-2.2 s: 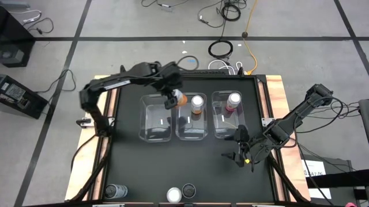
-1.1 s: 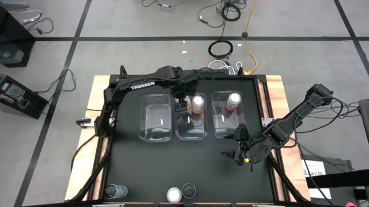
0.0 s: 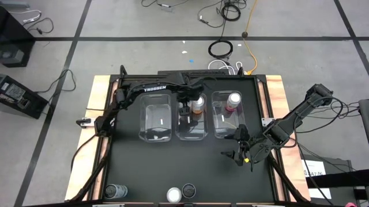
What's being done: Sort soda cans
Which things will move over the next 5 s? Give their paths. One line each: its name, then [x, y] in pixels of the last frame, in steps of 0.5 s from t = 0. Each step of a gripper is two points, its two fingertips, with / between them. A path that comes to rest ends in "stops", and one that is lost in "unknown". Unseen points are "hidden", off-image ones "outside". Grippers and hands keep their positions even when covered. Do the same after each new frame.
robot's left gripper: [184, 99]/[185, 111] [185, 98]/[186, 111] [184, 99]/[186, 111] [183, 98]/[185, 110] [179, 95]/[181, 108] [172, 90]/[178, 103] [148, 106]/[159, 117] [125, 143]/[138, 151] [121, 152]/[134, 161] [110, 165]/[121, 176] [110, 181]/[121, 192]

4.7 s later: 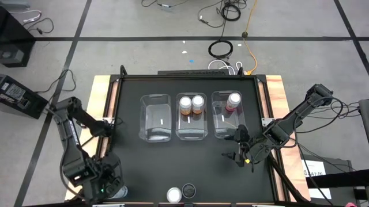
silver can with dark top: [116, 191] [116, 191] [116, 191] [116, 191] [116, 191] [124, 177] [133, 160] [142, 141] [151, 122] [159, 107] [162, 106]
robot's left gripper: [109, 171]/[120, 183] [109, 183]/[120, 195] [105, 187]/[117, 198] [107, 187]/[119, 198] [109, 187]/[117, 195] [111, 186]/[119, 193] [121, 160]/[130, 166] [134, 126]/[141, 133] [145, 102]/[149, 111] [160, 99]/[162, 108] [164, 97]/[166, 106]

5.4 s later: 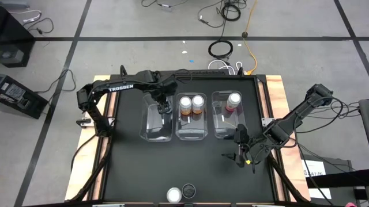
robot's left gripper: [163, 97]/[166, 106] [163, 97]/[166, 106] [163, 99]/[166, 108] [163, 98]/[166, 108] [160, 98]/[164, 109] [152, 91]/[158, 102] [144, 98]/[153, 108] [149, 124]/[159, 133] [157, 139]/[165, 150] [159, 140]/[166, 152] [162, 136]/[170, 149]

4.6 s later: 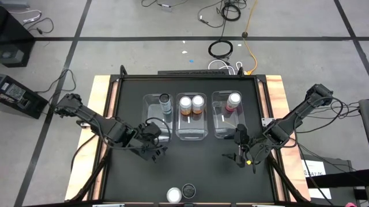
robot's left gripper: [159, 137]/[168, 149] [163, 137]/[171, 149] [163, 136]/[171, 149] [169, 137]/[177, 150] [177, 144]/[181, 159] [186, 149]/[189, 166] [192, 157]/[196, 175] [192, 167]/[196, 186] [192, 177]/[195, 196] [188, 179]/[190, 198] [187, 182]/[188, 202]

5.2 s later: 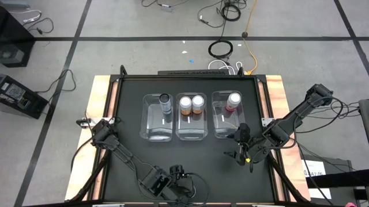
silver can with dark top: [189, 191] [189, 191] [189, 191] [189, 191] [189, 191] [189, 191] [189, 191] [189, 185] [190, 169] [172, 138] [158, 119]
robot's left gripper: [187, 182]/[188, 202] [190, 180]/[192, 199] [192, 180]/[195, 199] [191, 181]/[194, 201] [190, 180]/[193, 199] [190, 183]/[192, 197] [191, 183]/[193, 197] [196, 179]/[199, 192] [193, 158]/[196, 172] [172, 114]/[177, 126] [158, 111]/[163, 122]

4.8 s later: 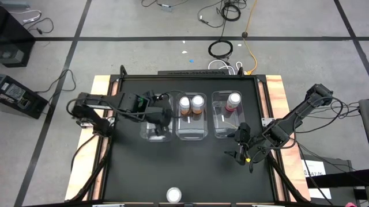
silver can with dark top: [161, 120] [152, 118] [153, 110] [153, 105] stops
robot's left gripper: [163, 106]/[168, 118] [152, 109]/[158, 118] [152, 99]/[158, 107] [153, 96]/[159, 103] [153, 97]/[160, 103] [153, 98]/[161, 105] [152, 97]/[160, 104] [151, 98]/[158, 105] [150, 99]/[158, 106] [146, 97]/[154, 104] [147, 110]/[152, 119]

